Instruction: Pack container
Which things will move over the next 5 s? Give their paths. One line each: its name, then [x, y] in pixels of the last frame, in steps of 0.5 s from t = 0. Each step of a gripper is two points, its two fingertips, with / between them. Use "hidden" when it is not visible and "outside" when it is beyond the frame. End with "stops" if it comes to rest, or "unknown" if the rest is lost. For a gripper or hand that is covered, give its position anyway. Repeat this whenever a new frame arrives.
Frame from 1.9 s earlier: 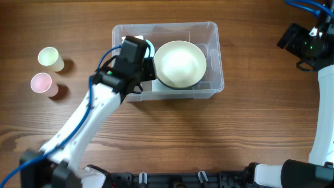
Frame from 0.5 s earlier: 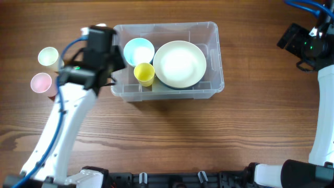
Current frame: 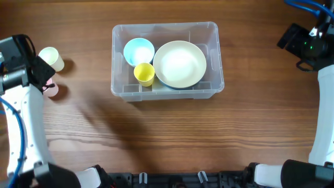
pink cup: [44, 85] [44, 85] [44, 88] hidden hidden hidden [143, 73] stops
robot's left gripper: [29, 81]/[41, 71] [42, 87]/[57, 79] [52, 84]/[53, 84] [59, 65]/[59, 65] [139, 56]/[140, 56] [147, 66]/[150, 66] [113, 56]/[126, 55] [44, 50]/[61, 40] [45, 64]/[61, 56] [56, 61]/[56, 61] [85, 38]/[85, 38]

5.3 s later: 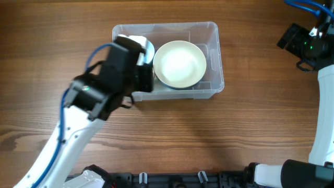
robot's left gripper: [146, 70]/[147, 70] [154, 71]/[155, 71] [147, 68]/[148, 68] [140, 67]/[157, 68] [60, 52]/[89, 38] [40, 59]/[68, 41] stops
robot's right gripper: [287, 39]/[315, 55] [287, 39]/[315, 55] [287, 39]/[315, 55] [287, 39]/[315, 55] [287, 39]/[315, 55] [287, 39]/[315, 55] [282, 49]/[320, 60] [289, 108]/[323, 109] [237, 96]/[267, 91] [232, 98]/[259, 95] [232, 98]/[260, 95]

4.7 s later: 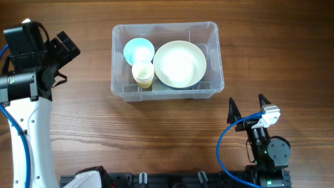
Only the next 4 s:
robot's left gripper: [40, 59]/[68, 42] [40, 59]/[68, 42] [4, 98]/[43, 82] [17, 174]/[56, 167] [56, 105]/[87, 101] [84, 101]/[109, 98] [85, 101]/[112, 100] [87, 100]/[115, 101] [87, 100]/[115, 101]

